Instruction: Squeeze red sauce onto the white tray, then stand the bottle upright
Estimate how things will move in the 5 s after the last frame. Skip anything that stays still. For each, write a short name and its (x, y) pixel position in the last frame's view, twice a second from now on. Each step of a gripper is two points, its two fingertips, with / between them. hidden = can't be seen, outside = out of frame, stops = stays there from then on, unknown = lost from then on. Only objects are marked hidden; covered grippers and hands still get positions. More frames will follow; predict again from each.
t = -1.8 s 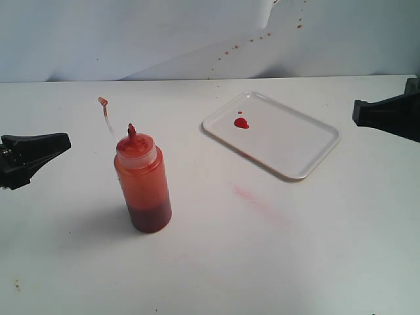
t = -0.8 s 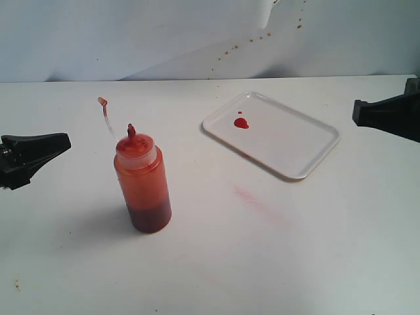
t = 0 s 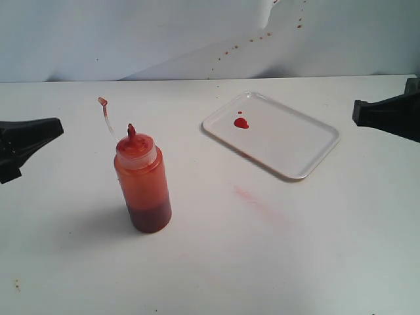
robot's left gripper: (62, 125)/(62, 125) (28, 102)/(28, 102) (1, 314)/(1, 314) outside outside (13, 217)/(13, 217) (3, 224)/(3, 224) outside outside outside outside

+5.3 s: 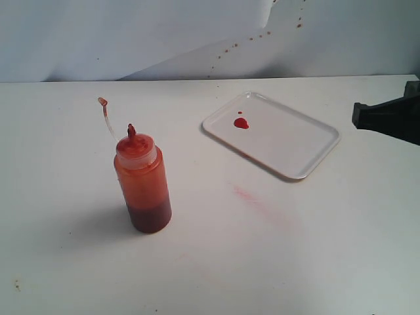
robot's right gripper: (411, 87)/(411, 87) outside outside outside outside outside outside outside outside outside outside

